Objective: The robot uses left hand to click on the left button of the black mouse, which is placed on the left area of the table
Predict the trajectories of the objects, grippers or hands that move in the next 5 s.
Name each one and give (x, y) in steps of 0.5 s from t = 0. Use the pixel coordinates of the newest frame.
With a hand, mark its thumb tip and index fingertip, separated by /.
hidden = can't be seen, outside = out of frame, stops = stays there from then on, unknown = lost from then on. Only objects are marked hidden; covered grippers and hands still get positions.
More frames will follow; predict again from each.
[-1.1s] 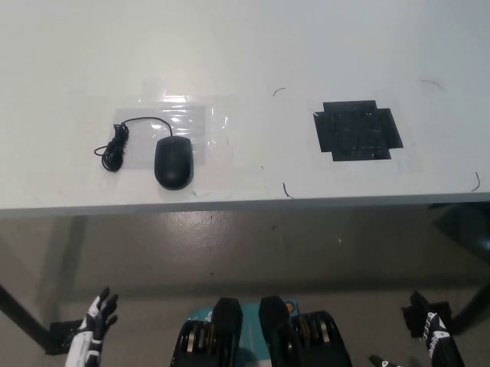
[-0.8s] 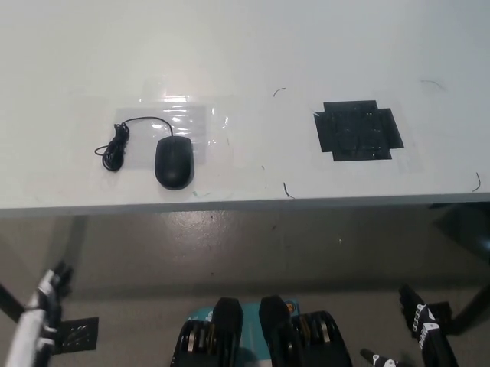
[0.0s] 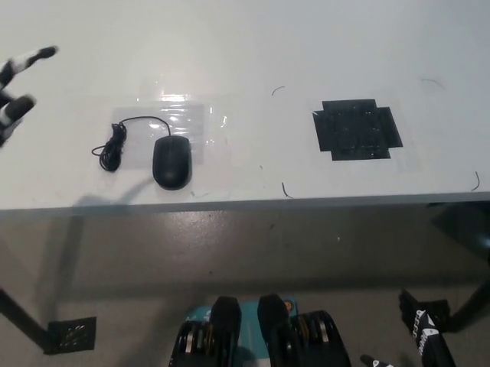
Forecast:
left robot hand: (31, 101)/(55, 50) (121, 51)/(136, 67) (164, 54)/(156, 92) (181, 72)/(160, 106) (186, 91)/(160, 120) (193, 105)/(166, 135) (191, 111)/(164, 145) (189, 114)/(163, 148) (195, 105)/(169, 136) outside (139, 89)/(122, 109)
right robot hand: (363, 357)/(403, 291) (366, 362)/(407, 296) (371, 363)/(413, 297) (370, 360)/(412, 293) (369, 356)/(410, 290) (369, 355)/(409, 287) (368, 355)/(408, 286) (369, 352)/(408, 284) (369, 349)/(409, 281) (373, 357)/(412, 288) (375, 365)/(413, 303)

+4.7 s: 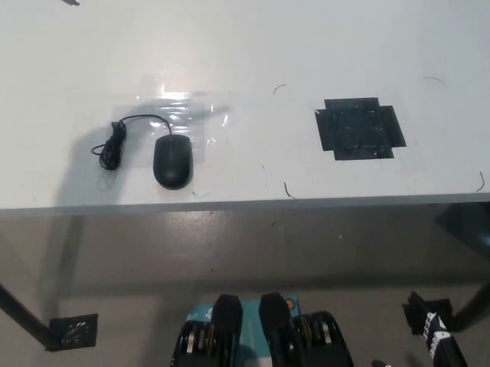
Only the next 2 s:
left robot hand: outside (139, 89)/(122, 109) outside outside (141, 310)/(166, 298)
right robot hand: (374, 362)/(413, 294) (375, 365)/(412, 309) (377, 365)/(414, 316) (377, 365)/(414, 315) (367, 359)/(406, 292)

